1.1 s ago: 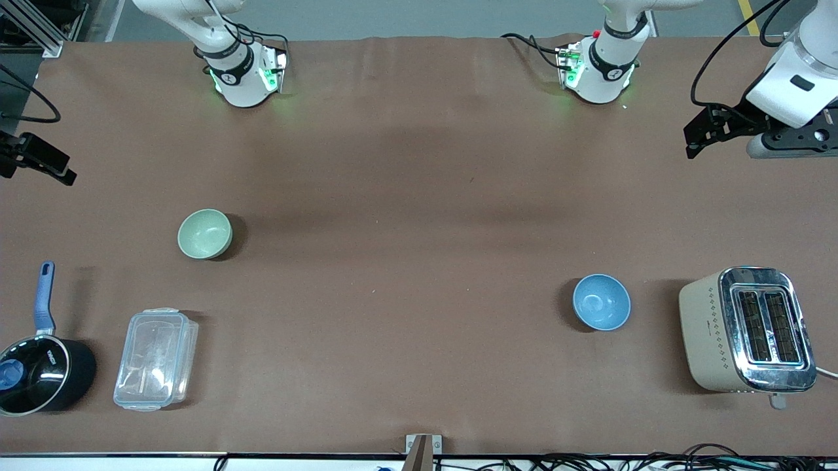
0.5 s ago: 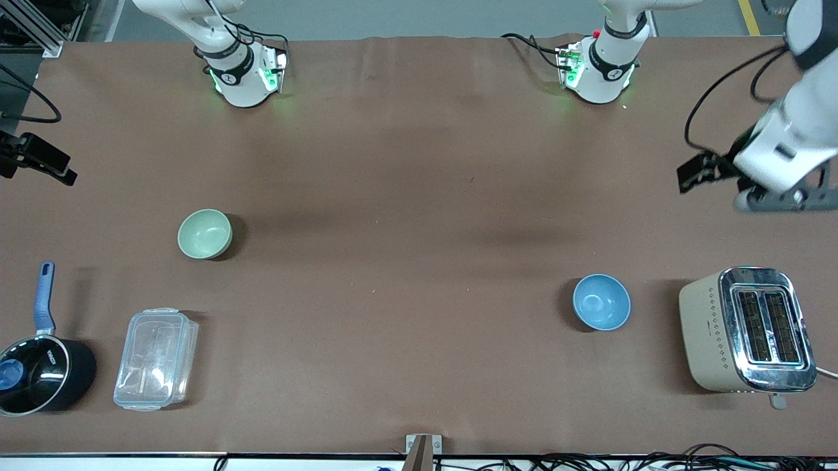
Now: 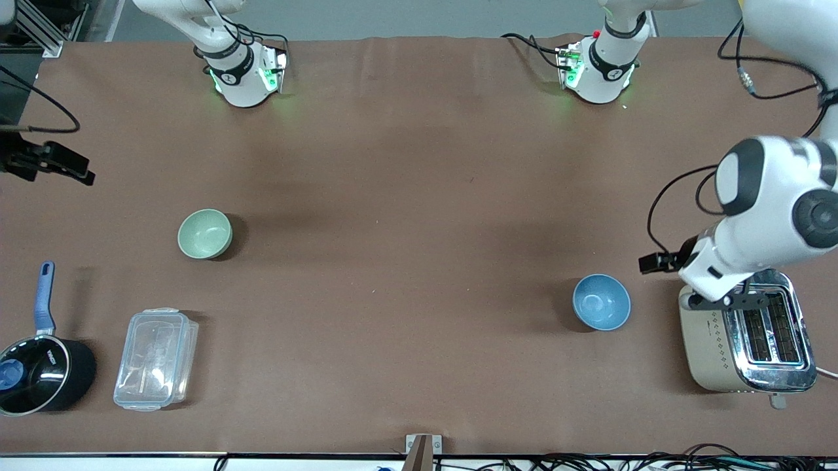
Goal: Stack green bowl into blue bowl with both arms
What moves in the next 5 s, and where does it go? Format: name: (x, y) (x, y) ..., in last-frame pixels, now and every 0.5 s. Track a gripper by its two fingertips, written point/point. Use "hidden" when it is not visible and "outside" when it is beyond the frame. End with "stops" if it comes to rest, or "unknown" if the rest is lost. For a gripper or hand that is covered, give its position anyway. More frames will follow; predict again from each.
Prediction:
green bowl: (204, 234) (204, 234) (204, 234) (204, 234) (201, 234) (185, 232) (250, 235) (329, 238) (394, 238) (406, 239) (407, 240)
blue bowl: (601, 302) (601, 302) (597, 303) (569, 303) (472, 277) (406, 246) stops
robot's left gripper: (644, 271)/(687, 270) (618, 302)/(654, 301) (616, 305)/(632, 304) (596, 305)/(598, 305) (489, 269)/(490, 269) (431, 241)/(433, 241) (421, 244)/(430, 243) (506, 281)/(544, 269) (646, 246)/(696, 235) (692, 193)/(749, 188) (698, 165)/(753, 162)
robot's right gripper: (40, 178)/(93, 182) (129, 219)/(168, 221) (169, 228)/(203, 229) (173, 230)/(205, 231) (181, 231)/(191, 232) (162, 230)/(164, 230) (204, 231)/(206, 231) (306, 231)/(308, 232) (374, 229)/(377, 230) (382, 228)/(384, 228) (382, 232)/(384, 233)

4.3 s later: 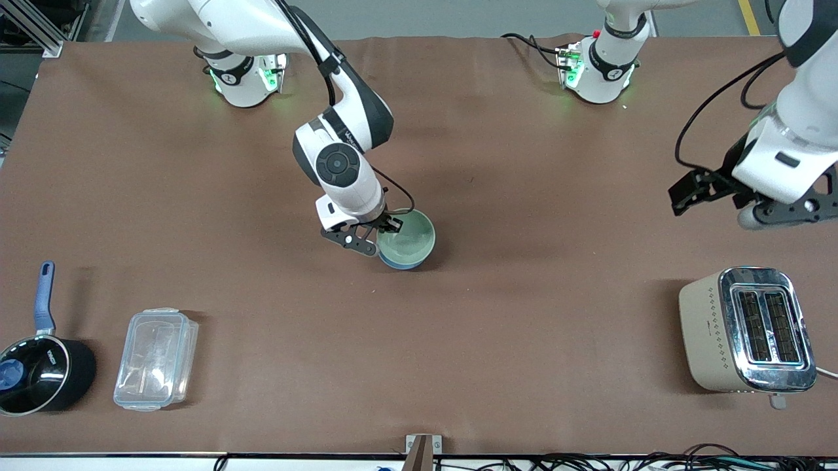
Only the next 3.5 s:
robot's left gripper: (677, 211)/(732, 205) (699, 170)/(755, 167) stops
robot's right gripper: (381, 228)/(383, 228) (383, 230)/(385, 231) (383, 232)/(384, 232) (381, 231)/(384, 232) (356, 231)/(381, 242) (225, 212)/(267, 229) (79, 178)/(129, 191) outside/(39, 172)

